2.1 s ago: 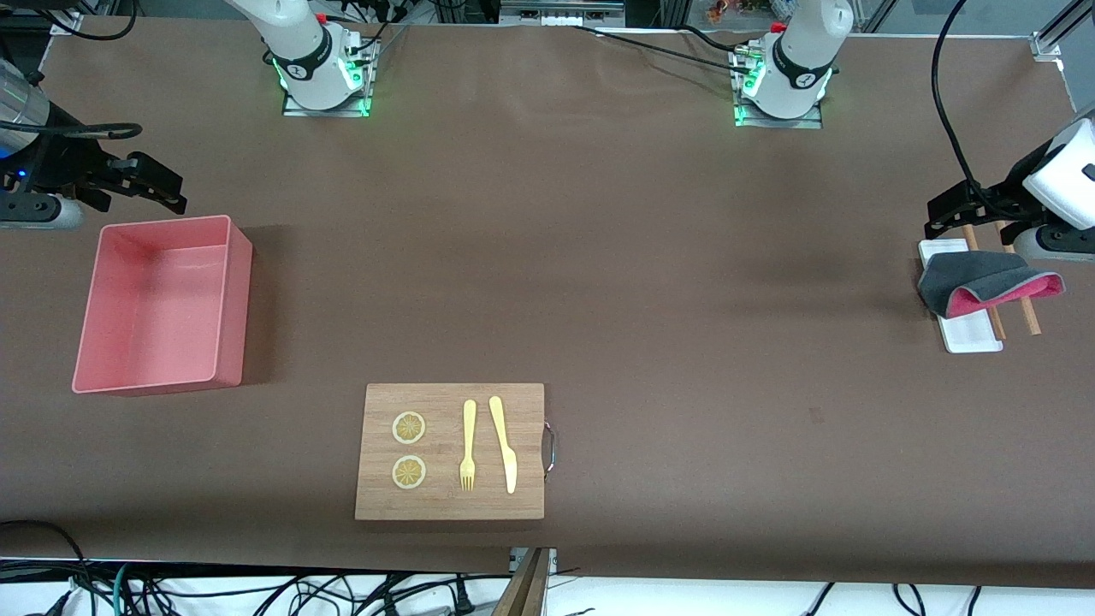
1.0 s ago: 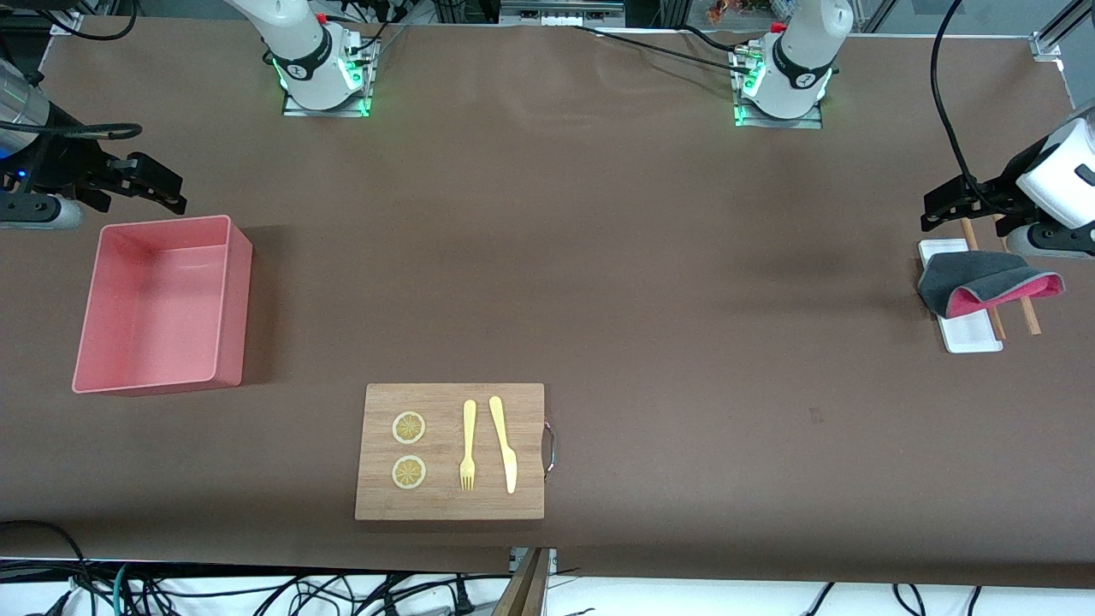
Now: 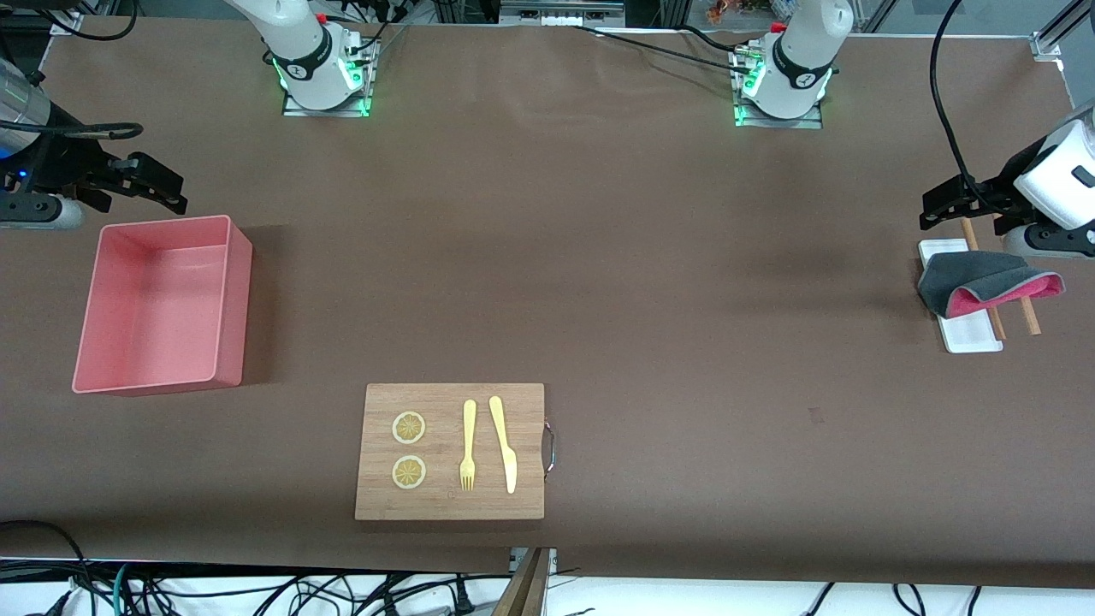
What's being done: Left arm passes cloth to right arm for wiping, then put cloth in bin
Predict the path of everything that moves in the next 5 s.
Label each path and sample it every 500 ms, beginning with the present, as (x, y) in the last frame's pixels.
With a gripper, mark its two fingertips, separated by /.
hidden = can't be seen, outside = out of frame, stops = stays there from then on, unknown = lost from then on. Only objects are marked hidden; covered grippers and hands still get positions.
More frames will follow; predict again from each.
pink and grey cloth: (982, 284) (982, 284) (982, 284) (982, 284) (982, 284) (982, 284) (945, 290) (834, 293) (697, 268) (621, 248) (549, 227)
robot's left gripper: (925, 223)/(994, 227) (954, 222)/(1026, 232) (985, 241)/(1041, 272) (979, 273)/(1017, 316) (967, 268)/(996, 310) (968, 284)/(979, 300) (971, 285)/(971, 286) (871, 256)/(872, 257) (717, 229)/(717, 230) (577, 196)/(577, 197) (515, 177)/(516, 178)
robot's right gripper: (110, 205)/(179, 208) (109, 205)/(179, 208) (109, 205)/(179, 208) (109, 205)/(179, 208) (111, 205)/(181, 207) (132, 164)/(203, 155) (215, 198)/(253, 141) (298, 265)/(303, 203) (393, 305)/(390, 246) (464, 312)/(465, 250) (501, 293)/(503, 233)

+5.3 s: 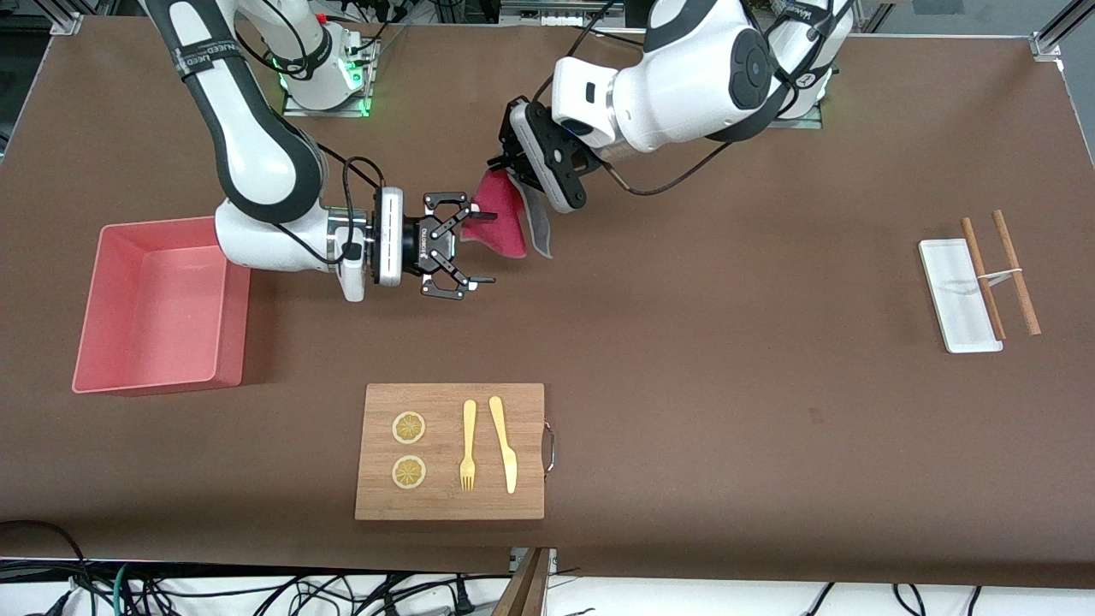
pink and grey cloth: (506, 216) (544, 243) (514, 231) (504, 227) (508, 229) (523, 232) (510, 246) (459, 276) (386, 295) (340, 301) (359, 302)
robot's left gripper: (492, 163)/(493, 164) (536, 190)/(536, 192) (513, 180)/(513, 181) (496, 175)/(497, 177) (497, 178)/(498, 179) (498, 179)/(499, 180) (497, 177)/(502, 186) (568, 202)/(597, 247) (673, 227)/(710, 274) (752, 158)/(810, 194) (871, 220)/(938, 239)
robot's right gripper: (494, 279)/(496, 220) (431, 277)/(429, 218) (456, 269)/(454, 211) (486, 251)/(485, 195) (488, 263)/(492, 211) (515, 251)/(517, 230) (492, 262)/(493, 260) (439, 281)/(439, 280) (357, 267)/(358, 266) (295, 272)/(296, 271) (301, 271)/(302, 271)

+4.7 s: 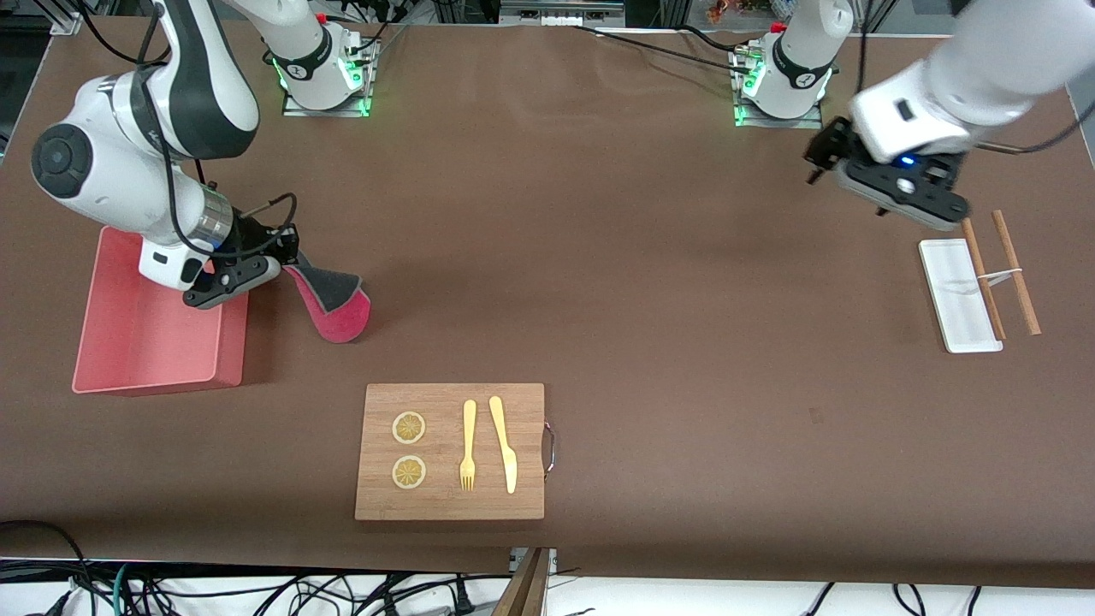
pink and grey cloth: (332, 301) (377, 302) (421, 302) (467, 303) (482, 306) (410, 307) (330, 296) (262, 274) (193, 252) (135, 245) (184, 291)
robot's left gripper: (813, 179)/(877, 207) (895, 235)/(965, 247) (877, 236)/(950, 242) (879, 236)/(952, 242) (874, 234)/(948, 241) (871, 233)/(944, 241) stops
robot's right gripper: (292, 268)/(293, 268) (315, 277)/(316, 277) (404, 299)/(404, 299) (520, 291)/(520, 291) (500, 305)/(501, 305) (364, 307)/(364, 307) (275, 297)/(276, 297) (216, 261)/(217, 261) (135, 232)/(136, 232) (62, 218)/(64, 218) (82, 249)/(111, 246)

